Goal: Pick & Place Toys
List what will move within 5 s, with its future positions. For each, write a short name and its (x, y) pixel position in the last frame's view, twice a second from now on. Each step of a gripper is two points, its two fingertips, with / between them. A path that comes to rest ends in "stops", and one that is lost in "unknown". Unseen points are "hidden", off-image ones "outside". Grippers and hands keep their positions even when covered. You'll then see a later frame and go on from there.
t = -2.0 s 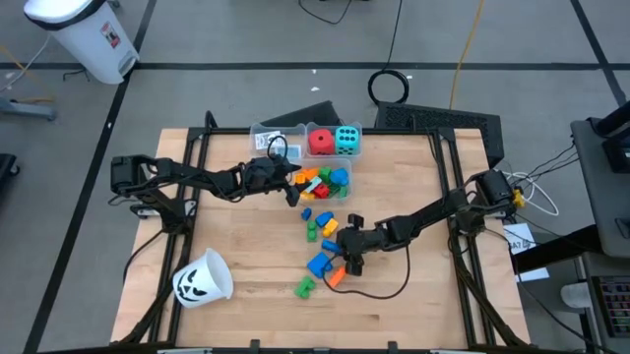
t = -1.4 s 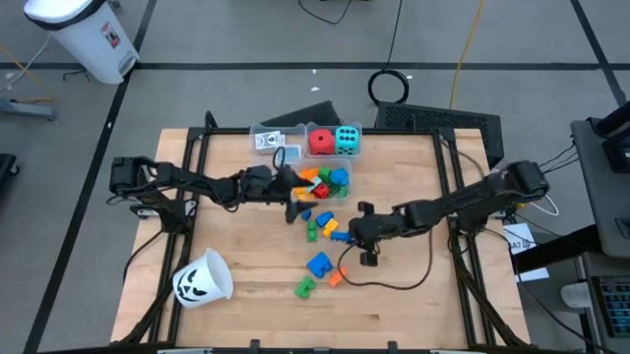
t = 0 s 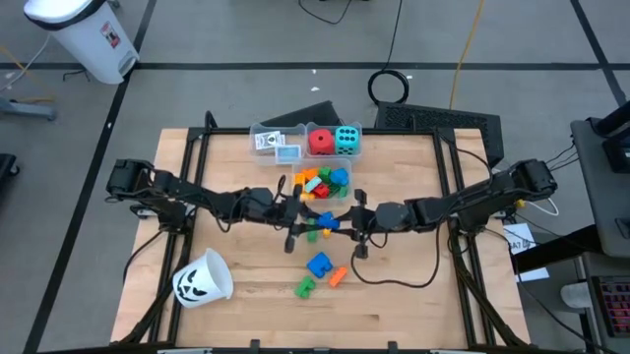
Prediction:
long blue block: (329, 223) (330, 198) (332, 189) stops
orange block: (337, 277) (337, 277) (337, 277) (337, 277) (338, 275) (341, 270) (344, 265) (344, 252) (341, 229) (340, 214) (335, 200)
robot's left gripper: (326, 219)/(325, 225) (324, 184)/(324, 190) (333, 184)/(334, 189) (331, 178)/(336, 194) (321, 173)/(326, 193) (318, 176)/(324, 195) (318, 176)/(324, 195) (322, 185)/(326, 206) (338, 201)/(338, 225) (338, 202)/(339, 219) (338, 205)/(338, 211)
robot's right gripper: (331, 230)/(331, 224) (355, 224)/(355, 212) (354, 224)/(355, 214) (354, 224)/(354, 213) (345, 266)/(340, 252) (342, 282)/(334, 266) (341, 276)/(338, 271) (353, 241)/(352, 237) (347, 218)/(348, 214) stops

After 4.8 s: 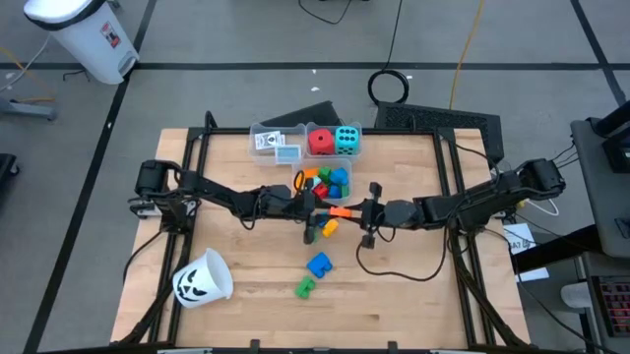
orange block: (340, 211) (328, 184) (320, 179) (313, 174) stops
large green block: (305, 287) (305, 287) (305, 287) (305, 287) (305, 287) (305, 287) (307, 285) (309, 282) (310, 280) stops
robot's left gripper: (338, 208)/(338, 214) (327, 181)/(328, 186) (307, 171)/(310, 176) (307, 169)/(313, 182) (312, 239)/(309, 256) (302, 274)/(303, 291) (297, 279)/(304, 292) (299, 265)/(303, 281) (307, 267)/(304, 283) (320, 277)/(312, 292) (317, 269)/(313, 285)
robot's right gripper: (343, 216)/(344, 212) (353, 217)/(355, 207) stops

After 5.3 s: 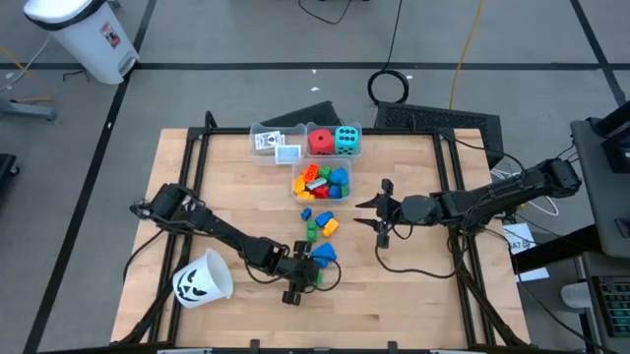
large green block: (314, 276) (324, 262) (328, 259) (329, 258) (332, 233) (335, 202) (338, 183) stops
robot's left gripper: (315, 272)/(312, 284) (322, 260)/(323, 271) (331, 256)/(332, 266) (330, 255)/(332, 265) (333, 239)/(334, 261) (333, 219)/(333, 241) (330, 203)/(333, 224) (329, 195)/(333, 215) (304, 210)/(312, 226) (300, 208)/(311, 221) (305, 207)/(314, 218)
robot's right gripper: (354, 217)/(355, 207) (354, 233)/(353, 222) (335, 261)/(331, 242) (332, 260)/(330, 250) (332, 257)/(330, 250) (335, 206)/(337, 199) (343, 180)/(346, 174) (338, 187)/(344, 170) (342, 204)/(346, 184) stops

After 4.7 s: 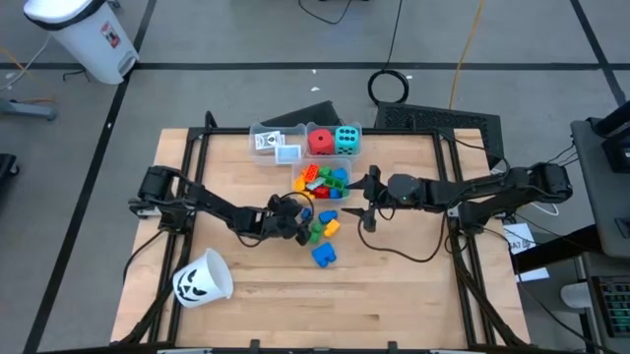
small dark blue block: (306, 213) (306, 215) (309, 210) (301, 173) stops
narrow green block: (316, 232) (316, 233) (317, 235) (317, 235) (317, 235) (317, 235) (317, 235) (317, 234) (318, 231) (318, 230) (312, 203)
robot's left gripper: (303, 207)/(314, 219) (307, 210)/(312, 215) (313, 209)/(315, 213) (303, 168)/(306, 171) (297, 162)/(309, 171) (308, 180)/(320, 194) (312, 223)/(320, 241) (312, 224)/(324, 242) (309, 226)/(320, 240) (312, 233)/(317, 239) (313, 209)/(317, 215)

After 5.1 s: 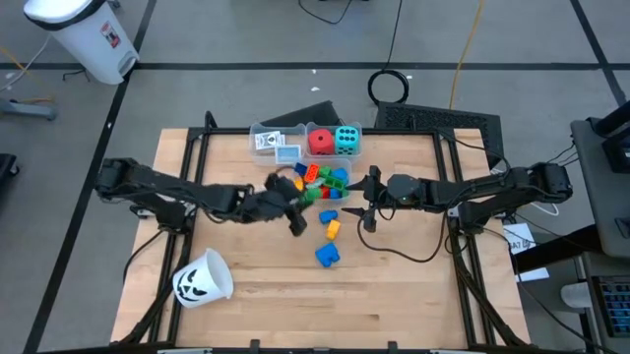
narrow green block: (311, 196) (309, 179) (307, 183) (305, 187) stops
yellow block: (333, 229) (333, 229) (333, 229) (333, 229) (333, 229) (333, 229) (333, 230) (336, 234) (336, 233) (339, 239) (340, 245)
medium blue block: (328, 216) (328, 216) (328, 216) (328, 216) (328, 216) (328, 216) (331, 213) (333, 214) (337, 218) (340, 228) (341, 233)
robot's left gripper: (309, 196)/(313, 203) (306, 178)/(311, 184) (305, 182)/(315, 193) (304, 175)/(317, 191) (310, 189)/(323, 206) (319, 217)/(328, 238) (330, 222)/(338, 242) (334, 217)/(341, 239) (333, 212)/(340, 233) (340, 230)/(342, 252) (329, 216)/(334, 239)
robot's right gripper: (342, 206)/(345, 189) (343, 206)/(345, 189) (343, 206)/(345, 189) (343, 206)/(346, 189) (340, 232)/(338, 215) (339, 228)/(337, 210) (341, 229)/(339, 211) (341, 229)/(339, 211) (341, 229)/(339, 211) (341, 229)/(339, 211) (338, 243)/(335, 227)

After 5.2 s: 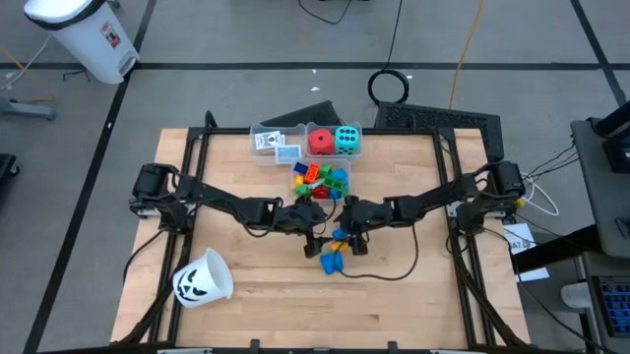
medium blue block: (341, 233) (344, 228) (344, 229) (343, 223) (342, 211) (340, 206) (339, 202) (335, 192) (332, 177) (332, 174) (332, 170)
robot's left gripper: (328, 216)/(333, 239) (326, 217)/(331, 239) (326, 216)/(331, 239) (327, 216)/(332, 239) (334, 209)/(345, 225) (337, 204)/(347, 220) (338, 202)/(347, 217) (343, 205)/(343, 205) (332, 178)/(332, 178) (337, 175)/(339, 177) (333, 169)/(342, 181)
robot's right gripper: (335, 240)/(333, 224) (350, 232)/(350, 216) (342, 240)/(339, 225) (342, 230)/(341, 225) (339, 212)/(339, 206) (338, 208)/(339, 202) (336, 204)/(337, 198) (336, 206)/(337, 199) (352, 206)/(356, 189) stops

